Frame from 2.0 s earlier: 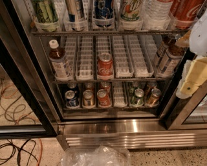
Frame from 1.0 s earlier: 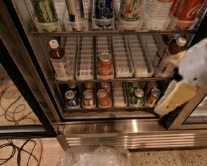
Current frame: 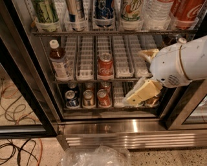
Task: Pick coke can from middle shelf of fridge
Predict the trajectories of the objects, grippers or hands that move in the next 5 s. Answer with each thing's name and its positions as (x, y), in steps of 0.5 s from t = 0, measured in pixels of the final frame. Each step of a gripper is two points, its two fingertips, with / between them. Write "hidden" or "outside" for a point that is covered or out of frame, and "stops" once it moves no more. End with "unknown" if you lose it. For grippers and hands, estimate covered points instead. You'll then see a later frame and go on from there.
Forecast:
robot gripper: (123, 102)/(138, 53) (111, 122)/(130, 75) (106, 129)/(131, 88) (106, 129)/(134, 95) (106, 128)/(136, 98) (106, 126)/(141, 102) (107, 125)/(145, 102) (105, 125)/(142, 103) (96, 127)/(132, 101) (87, 127)/(123, 99) (86, 126)/(123, 99)

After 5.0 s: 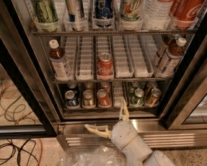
robot gripper: (86, 126)/(123, 99) (73, 122)/(113, 94) (69, 118)/(111, 94) (61, 117)/(106, 97) (59, 116)/(106, 99) (63, 113)/(110, 99) (71, 108)/(118, 99) (72, 106)/(120, 97) (76, 101)/(122, 92) (77, 98)/(123, 89) (76, 99)/(122, 89)

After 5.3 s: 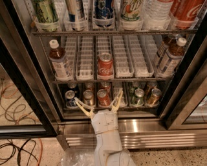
robot gripper: (75, 99)/(122, 89) (74, 96)/(120, 86) (77, 93)/(116, 84) (82, 88)/(110, 83) (84, 86)/(108, 82) (86, 82)/(111, 78) (88, 77)/(114, 73) (88, 74)/(114, 70) (90, 68)/(115, 64) (92, 62)/(116, 59) (94, 61)/(115, 59)

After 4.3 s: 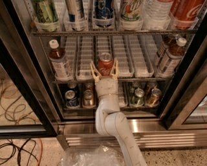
red Coca-Cola can: (105, 66) (105, 66) (105, 66) (104, 66) (104, 66) (104, 60) (104, 58) (104, 58) (106, 69) (108, 85) (111, 98)
robot gripper: (92, 62)/(116, 59) (93, 61)/(115, 59) (95, 61)/(114, 59) (96, 60)/(114, 58) (96, 60)/(114, 58) (95, 54)/(113, 53) (94, 53)/(113, 50) (94, 53)/(113, 50) (96, 65)/(115, 60) (98, 81)/(117, 74) (99, 93)/(118, 86)

